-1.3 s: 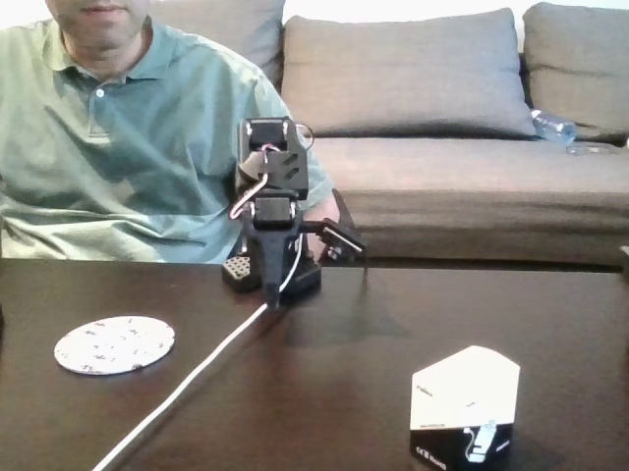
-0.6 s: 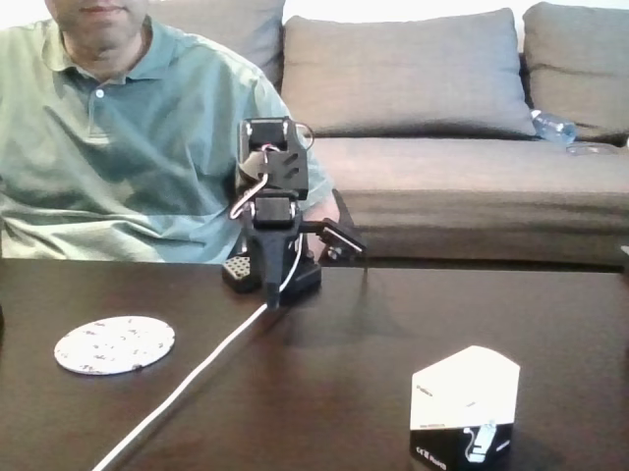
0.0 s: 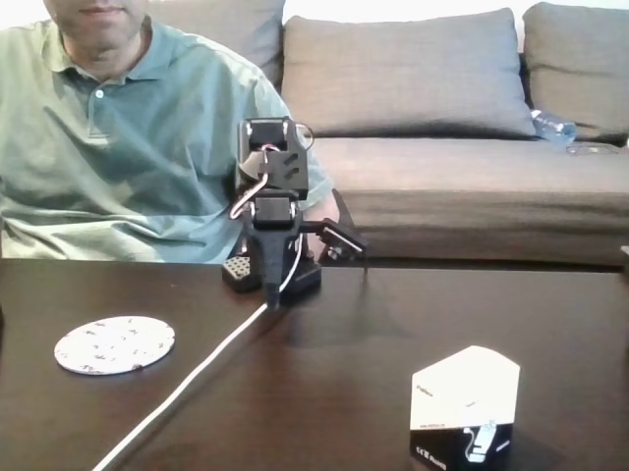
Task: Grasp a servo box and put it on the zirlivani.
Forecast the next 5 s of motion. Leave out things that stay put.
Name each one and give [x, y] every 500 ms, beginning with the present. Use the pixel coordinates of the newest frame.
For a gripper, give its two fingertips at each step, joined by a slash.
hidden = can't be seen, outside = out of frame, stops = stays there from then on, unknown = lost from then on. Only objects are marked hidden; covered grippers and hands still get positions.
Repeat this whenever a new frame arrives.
white and black servo box: [465, 409] [465, 409] [465, 409] [465, 409] [465, 409] [465, 409] [465, 409] [465, 409] [467, 399] [470, 383] [473, 366]
gripper: [273, 310]/[273, 310] [273, 310]/[273, 310] [273, 310]/[273, 310] [265, 289]/[265, 289] [290, 203]/[292, 199] [383, 223]/[420, 216] [431, 300]/[491, 309] [431, 351]/[490, 376] [432, 356]/[492, 382] [431, 390]/[488, 420] [452, 352]/[495, 359]

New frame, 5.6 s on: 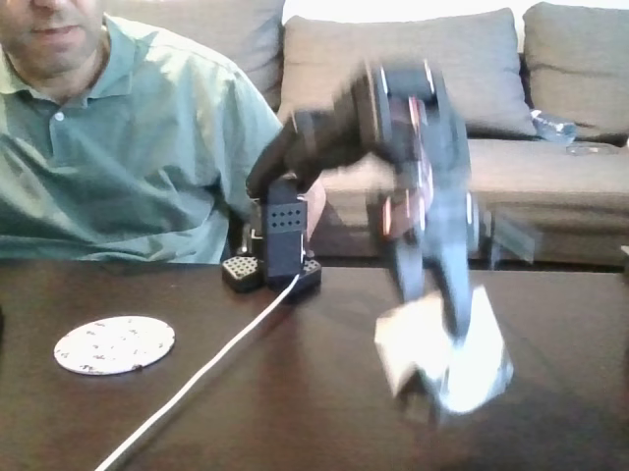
white and black servo box: [443, 353] [322, 192] [228, 217] [162, 243] [136, 271] [127, 300] [120, 311] stops
gripper: [426, 339]/[458, 346] [327, 196]/[341, 185] [185, 170]/[174, 159] [180, 255]/[165, 257] [149, 265]/[125, 266] [140, 293]/[114, 299] [133, 294]/[97, 303] [160, 243]/[115, 251] [216, 200]/[216, 199] [252, 292]/[252, 292] [255, 308]/[255, 308]

